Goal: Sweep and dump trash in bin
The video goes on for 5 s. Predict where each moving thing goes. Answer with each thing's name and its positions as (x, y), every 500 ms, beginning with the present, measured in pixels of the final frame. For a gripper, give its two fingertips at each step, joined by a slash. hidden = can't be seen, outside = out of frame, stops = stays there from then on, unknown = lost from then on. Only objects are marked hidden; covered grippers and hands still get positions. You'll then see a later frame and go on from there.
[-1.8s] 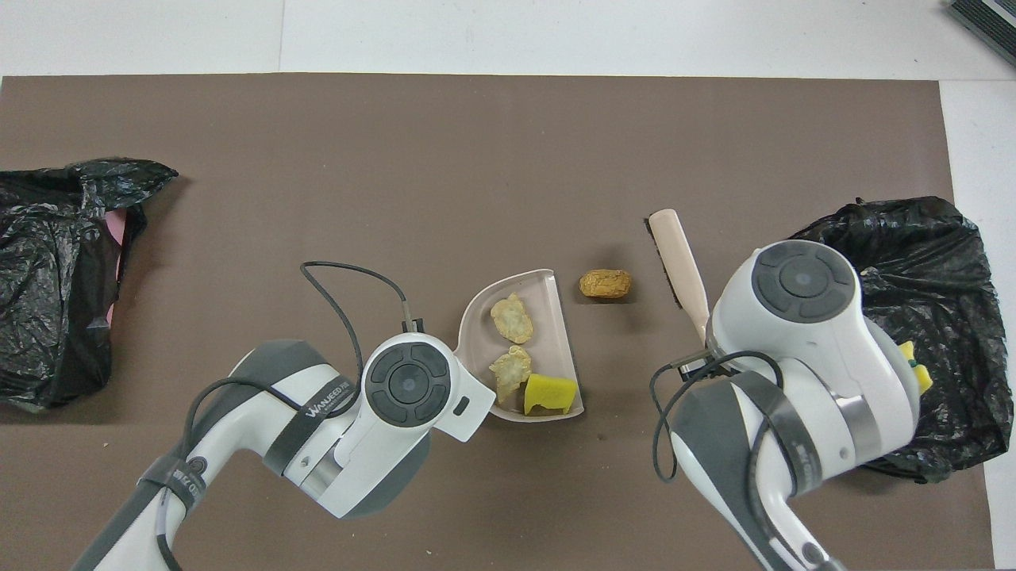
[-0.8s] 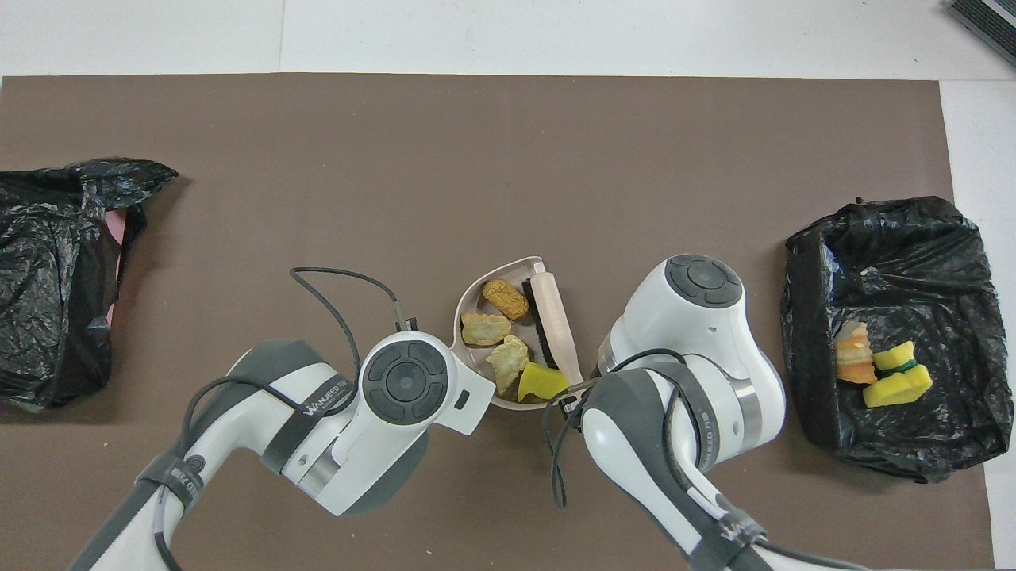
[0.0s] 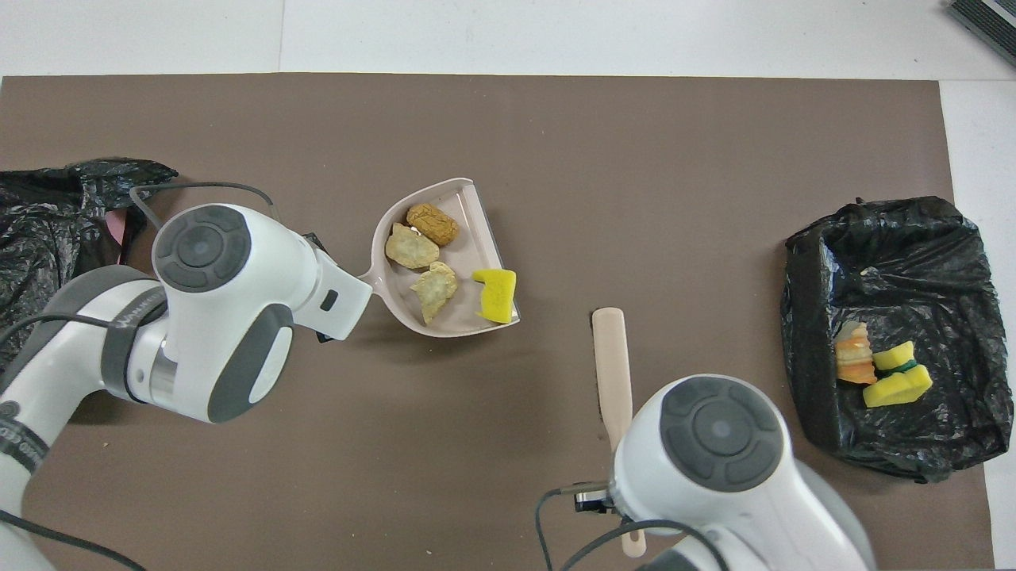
beige dustpan: (429, 262) (346, 218) (244, 222) (92, 239) (34, 250) (0, 257) hidden hidden hidden (42, 229) (116, 212)
beige hand brush: (619, 427) (522, 463) (504, 474) stops
brown nugget: (430, 224) (347, 178) (248, 181) (103, 195) (39, 206) (0, 213) hidden (38, 234) (60, 217) (60, 217) hidden
pale food piece: (411, 247) (325, 204) (226, 208) (81, 222) hidden hidden hidden (7, 278) (8, 282) hidden (8, 282)
pale food piece: (433, 290) (347, 251) (242, 258) (94, 278) hidden hidden hidden (2, 312) hidden hidden hidden
yellow sponge piece: (495, 293) (400, 256) (285, 266) (134, 289) (53, 295) (5, 298) hidden (10, 349) stops
robot's left gripper: (343, 304)/(337, 283) (249, 265)/(243, 244) (141, 271)/(137, 249) outside outside outside outside outside outside outside (32, 301)/(5, 289)
robot's right gripper: (645, 497)/(624, 498) (535, 527)/(516, 526) (519, 540)/(501, 540) (517, 539)/(496, 539) (537, 501)/(474, 503) (613, 371)/(545, 363) (720, 291)/(647, 283) (877, 265)/(792, 254) outside/(942, 255) outside/(963, 275) outside/(958, 276)

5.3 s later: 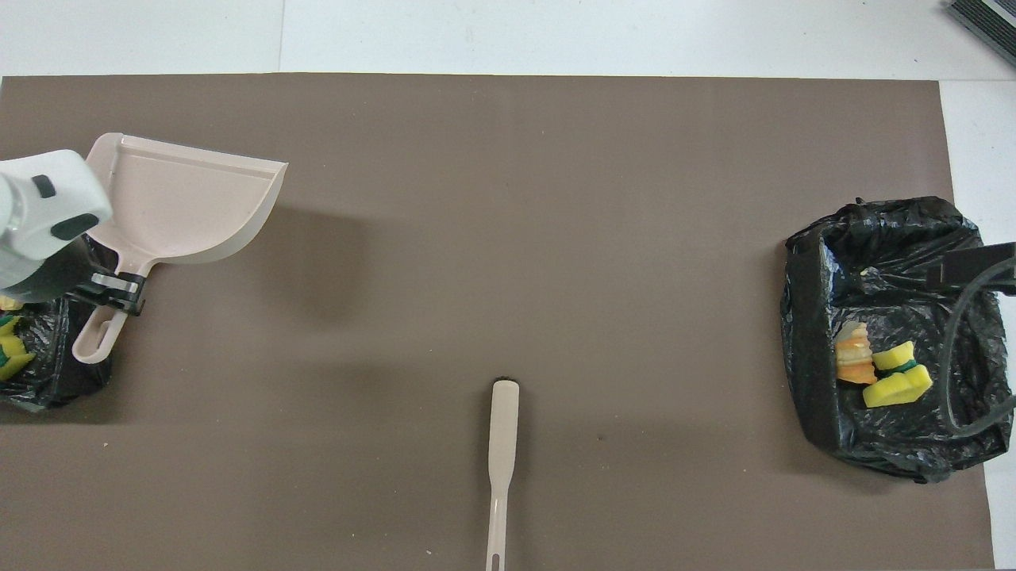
beige dustpan: (175, 217) (296, 214) (416, 225) (504, 250) (517, 261) stops
robot's left gripper: (139, 305)/(112, 300) (293, 304)/(266, 303) (412, 323)/(387, 320) (507, 330)/(485, 328) (518, 331)/(498, 329) (534, 331)/(498, 330) (491, 285)/(431, 292) (388, 235)/(325, 244) (276, 224)/(209, 221) (174, 233)/(104, 229) (133, 252)/(52, 245)

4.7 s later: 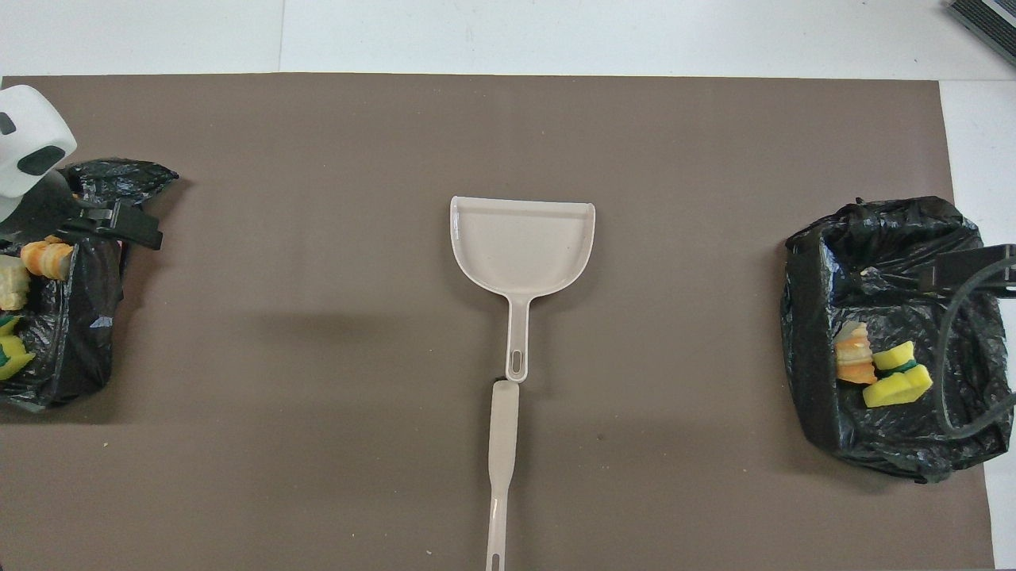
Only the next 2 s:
robot's left gripper: (155, 240)/(80, 233) (114, 263)/(30, 255) (95, 271)/(7, 263) (84, 284)/outside (70, 280)/outside

